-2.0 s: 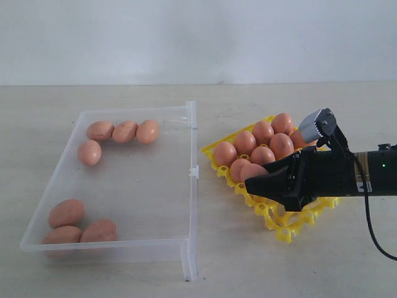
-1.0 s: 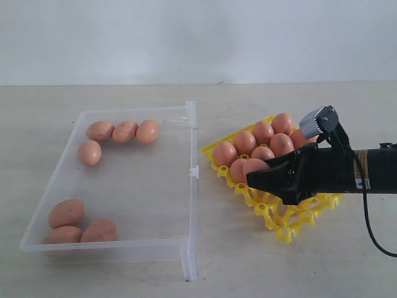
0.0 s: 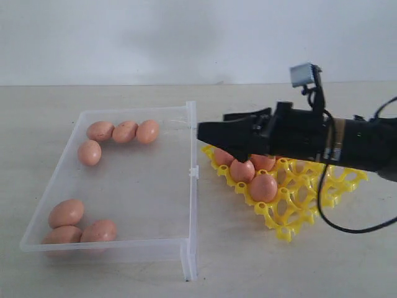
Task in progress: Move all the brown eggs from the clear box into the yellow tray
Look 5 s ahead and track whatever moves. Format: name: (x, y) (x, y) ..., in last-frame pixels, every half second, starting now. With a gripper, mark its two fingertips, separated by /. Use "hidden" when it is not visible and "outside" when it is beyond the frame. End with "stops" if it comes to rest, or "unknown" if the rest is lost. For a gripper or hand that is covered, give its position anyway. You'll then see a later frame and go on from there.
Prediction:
brown egg: (66, 214) (66, 214) (66, 214) (66, 214) (66, 214) (63, 215) (65, 210) (66, 201) (122, 129) (199, 75) (318, 105)
robot's right gripper: (196, 128)/(220, 118) (103, 61)/(106, 60) (95, 126)/(101, 122) (58, 194)/(89, 177) (58, 204)/(62, 172) (63, 221)/(66, 190) (62, 222)/(67, 197) (46, 212)/(65, 191) (42, 126)/(75, 112) (221, 75)/(255, 78) (287, 93)/(311, 89)

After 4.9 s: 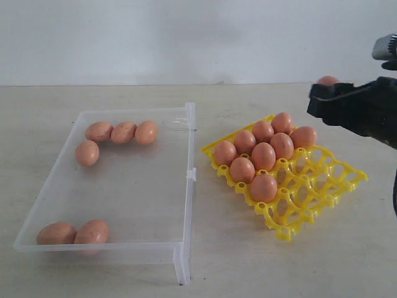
brown egg: (328, 88) (279, 171) (277, 165) (277, 158) (278, 157) (285, 174) (285, 174) (285, 174) hidden hidden hidden
robot's right gripper: (314, 90)/(345, 92) (273, 180)/(283, 164) (275, 160)/(290, 148) (269, 161)/(282, 148) (269, 158)/(284, 145) (267, 155)/(286, 140) (208, 124)/(210, 121) (101, 100)/(101, 100) (60, 113)/(89, 108) (81, 145)/(108, 143) (83, 155)/(108, 152)

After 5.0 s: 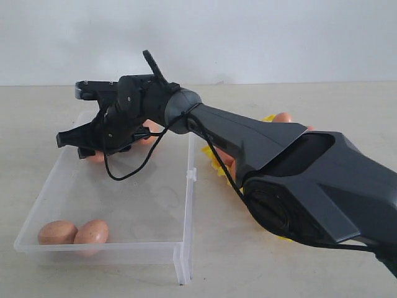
brown egg: (95, 151) (69, 111) (42, 71) (16, 30) hidden hidden (315, 132) (309, 148) (302, 147) (300, 145) (299, 145)
robot's right gripper: (83, 155)/(108, 152) (80, 150)/(107, 147) (54, 82)/(85, 72) outside/(27, 18) (12, 13)/(52, 1) (389, 41)/outside (309, 136)/(321, 129) (304, 151)/(316, 146) (295, 152)/(307, 145) (294, 146)/(306, 140) (293, 148)/(305, 142)

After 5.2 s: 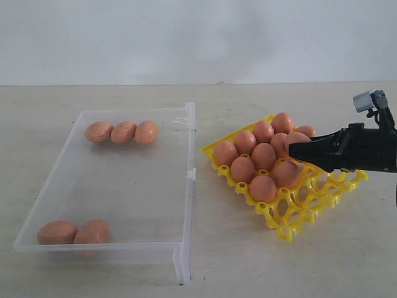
brown egg: (298, 146) (303, 163) (303, 163) (303, 163) (303, 163) hidden hidden hidden (303, 163) stops
brown egg: (91, 236) (91, 236) (91, 236) (91, 236) (91, 236) (91, 236) (85, 219) (69, 177) (53, 134) hidden (336, 140)
brown egg: (58, 234) (58, 234) (58, 234) (58, 234) (58, 234) (58, 234) (60, 228) (66, 213) (72, 199) (77, 193) (80, 183)
robot's right gripper: (293, 149)/(304, 143) (292, 139)/(308, 134) (243, 107)/(246, 106) (120, 99)/(120, 99) (75, 203)/(87, 197) (72, 228)/(121, 217) (61, 239)/(110, 235) (62, 223)/(96, 226) (33, 123)/(72, 107) (260, 33)/(286, 39) (337, 112)/(350, 112)

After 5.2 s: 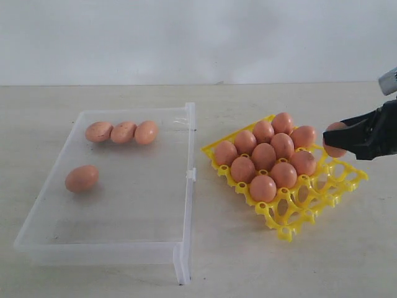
brown egg: (336, 140) (325, 144) (322, 149) (321, 152) (321, 152) hidden hidden hidden hidden hidden hidden
brown egg: (82, 178) (84, 177) (82, 176) (79, 176) (79, 176) (79, 176) (82, 174) (86, 170) (93, 168) (97, 156) (104, 175)
robot's right gripper: (328, 137)/(343, 126) (318, 143)/(334, 132) (315, 143)/(332, 134) (317, 132)/(336, 121) (199, 47)/(201, 46) (76, 139)/(76, 139) (58, 153)/(91, 147) (73, 179)/(101, 174) (74, 179)/(101, 174) (86, 168)/(112, 159) (89, 187)/(113, 174)

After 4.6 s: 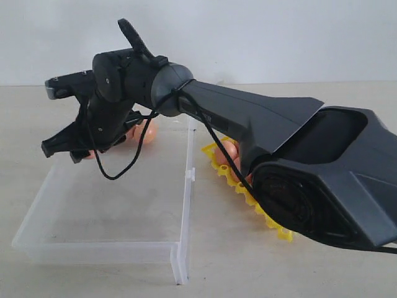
brown egg: (91, 148) (107, 182) (76, 141) (146, 110) (246, 85) (310, 98) (329, 4) (265, 166) (281, 184) (287, 189) (287, 186)
robot's right gripper: (77, 158)/(102, 149) (94, 193)/(117, 179) (61, 154)/(88, 142) (90, 132)/(117, 119) (263, 106)/(295, 99) (298, 116)/(327, 103) (308, 10)/(332, 25) (260, 176)/(268, 168) (282, 208)/(296, 196) (283, 209)/(296, 194) (283, 203)/(297, 189)

